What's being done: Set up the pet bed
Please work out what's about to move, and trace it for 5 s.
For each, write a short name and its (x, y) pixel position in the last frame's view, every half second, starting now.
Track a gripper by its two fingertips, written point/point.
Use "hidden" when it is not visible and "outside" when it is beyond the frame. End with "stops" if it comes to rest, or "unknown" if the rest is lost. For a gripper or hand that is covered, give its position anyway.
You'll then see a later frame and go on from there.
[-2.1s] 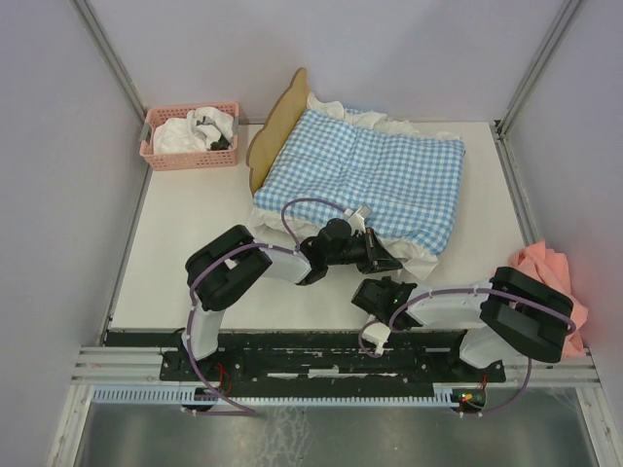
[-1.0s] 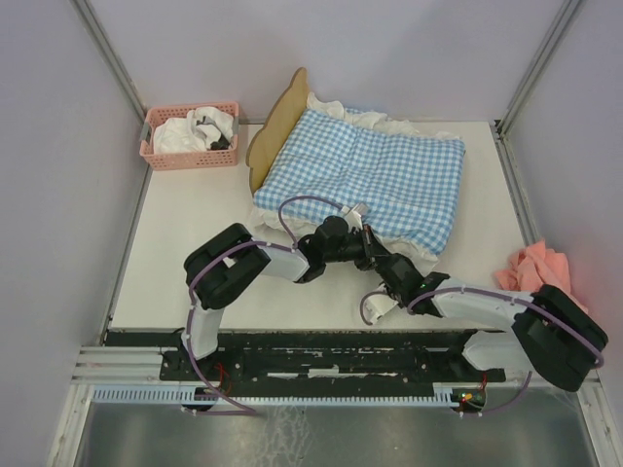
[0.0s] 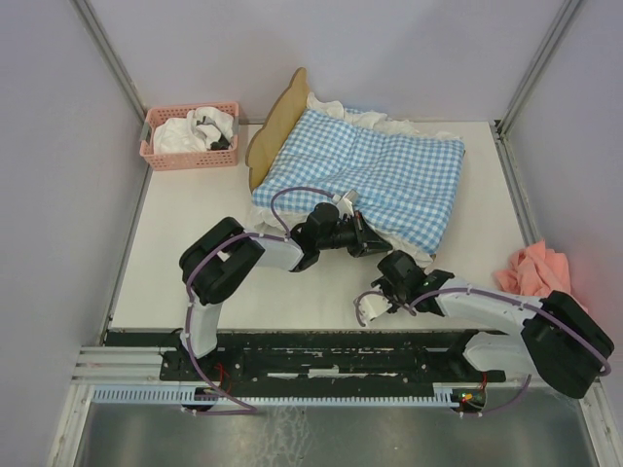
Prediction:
robot's left gripper: (391, 246)/(391, 246) (391, 246)/(391, 246) (390, 246)/(390, 246) (391, 250)/(391, 250) (387, 259)/(387, 259) (381, 268)/(381, 268) (387, 277)/(390, 277) (392, 284)/(395, 285) (398, 279)/(401, 279) stops
robot's right gripper: (402, 282)/(395, 272) (399, 269)/(391, 258) (398, 262)/(398, 262) (408, 271)/(408, 271) (408, 273)/(408, 273) (409, 273)/(409, 273) (409, 273)/(409, 273) (409, 273)/(409, 273) (409, 273)/(409, 273) (415, 276)/(415, 276) (422, 277)/(422, 277)

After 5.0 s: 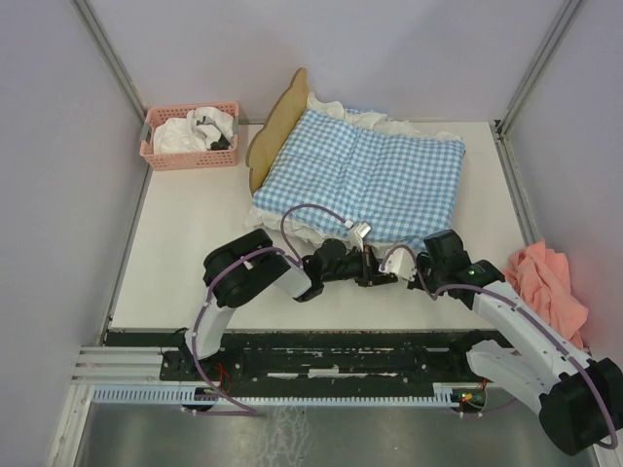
robot's left gripper: (396, 278)/(396, 278) (397, 277)/(397, 277) (398, 275)/(398, 275) (398, 275)/(398, 275) (397, 274)/(397, 274) (390, 279)/(390, 279) (379, 268)/(385, 270) (399, 265)/(406, 268) (410, 261)/(410, 261) (405, 252)/(405, 252) (404, 247)/(404, 247)
robot's right gripper: (422, 279)/(422, 279) (410, 267)/(410, 267) (403, 264)/(403, 264) (409, 283)/(409, 283) (422, 279)/(422, 279) (430, 274)/(430, 274) (424, 275)/(424, 275) (422, 279)/(422, 279) (423, 278)/(423, 278) (423, 273)/(423, 273) (425, 271)/(425, 271)

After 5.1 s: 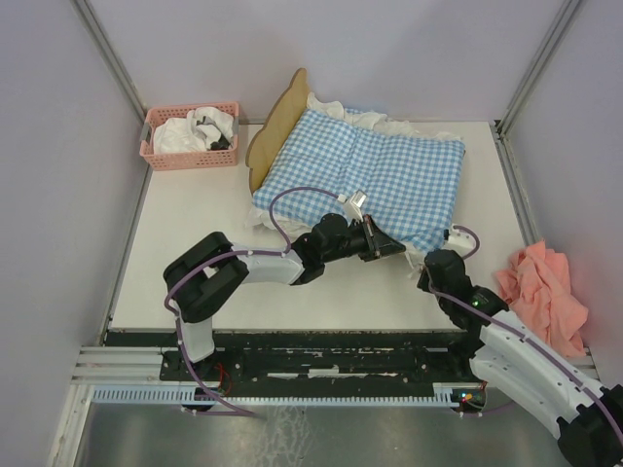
robot's left gripper: (404, 247)/(404, 247) (402, 247)/(402, 247) (401, 247)/(401, 247) (400, 247)/(400, 247) (389, 275)/(394, 276) (398, 266)/(404, 269) (407, 261)/(413, 264) (413, 259)/(418, 262) stops

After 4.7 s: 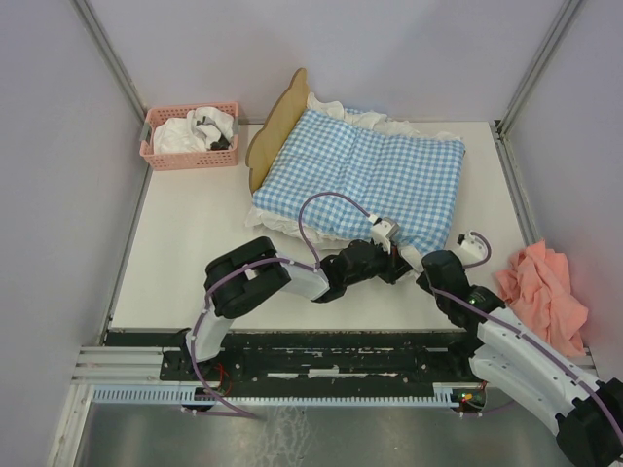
robot's left gripper: (414, 265)/(414, 265) (414, 263)/(414, 263) (415, 265)/(415, 265) (415, 265)/(415, 265) (415, 264)/(415, 264) (410, 259)/(410, 259) (413, 255)/(413, 255) (413, 262)/(413, 262) (396, 267)/(398, 267) (407, 255)/(409, 254) (411, 259)/(414, 258)
robot's right gripper: (425, 272)/(425, 272) (422, 269)/(422, 269) (419, 267)/(419, 267) (423, 268)/(423, 268) (417, 260)/(417, 260) (411, 256)/(411, 256) (420, 253)/(420, 253) (419, 258)/(419, 258) stops

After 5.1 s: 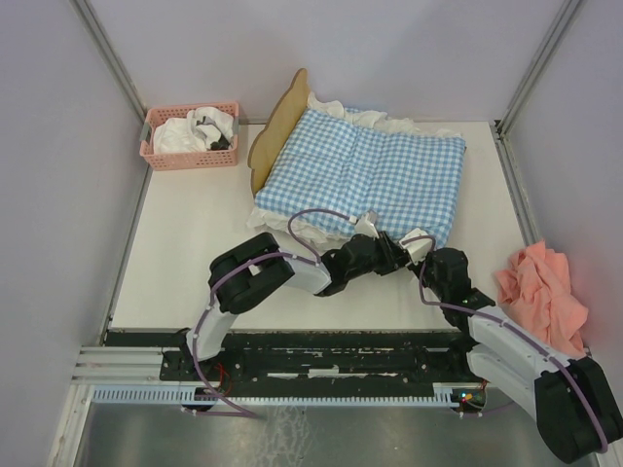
blue gingham mattress with white ruffles: (362, 179) (362, 179) (362, 179) (362, 179) (364, 180) (338, 186) stops
wooden pet bed frame with headboard: (352, 172) (352, 172) (352, 172) (352, 172) (354, 174) (328, 180) stops
robot's left gripper: (411, 259)/(414, 258) (376, 266)/(381, 266) (305, 183)/(323, 183) (237, 151)/(259, 149) (258, 154)/(259, 154) (229, 165)/(230, 166) (205, 159)/(218, 159) (283, 223)/(290, 224) (340, 264)/(346, 266) (375, 262)/(380, 263) (395, 251)/(399, 250)
robot's right gripper: (419, 259)/(419, 259) (420, 259)/(420, 259) (419, 260)/(419, 260) (419, 259)/(419, 259) (419, 260)/(419, 260) (404, 264)/(404, 264) (396, 261)/(396, 261) (399, 259)/(399, 259) stops

